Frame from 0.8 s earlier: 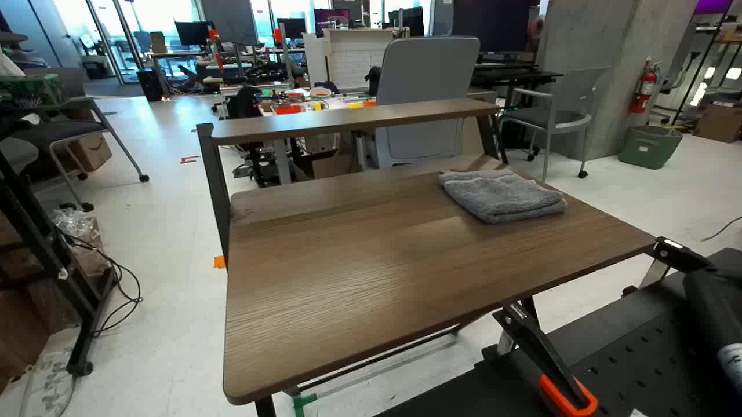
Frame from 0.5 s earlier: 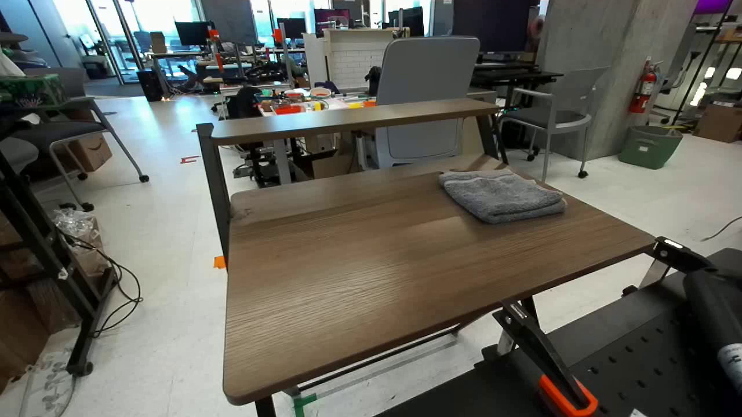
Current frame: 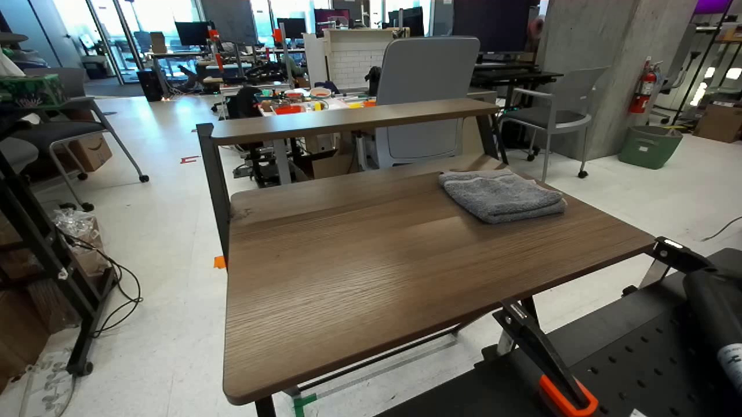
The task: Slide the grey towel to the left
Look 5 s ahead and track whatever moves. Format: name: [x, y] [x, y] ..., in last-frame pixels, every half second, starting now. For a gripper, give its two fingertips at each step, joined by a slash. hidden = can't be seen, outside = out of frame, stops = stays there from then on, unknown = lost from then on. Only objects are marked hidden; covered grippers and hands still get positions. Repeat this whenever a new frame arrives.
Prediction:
grey towel: [501, 196] [501, 196] [501, 196] [501, 196] [501, 196] [501, 196] [501, 196] [500, 196] [483, 199] [466, 202] [441, 206]
gripper: outside outside outside [707, 33]/[623, 30] [656, 68]/[584, 66] [646, 103]/[572, 101] [597, 150]/[536, 147] [556, 168]/[506, 161] [510, 181]/[468, 172] [479, 195]/[438, 186] [429, 204]/[386, 196]

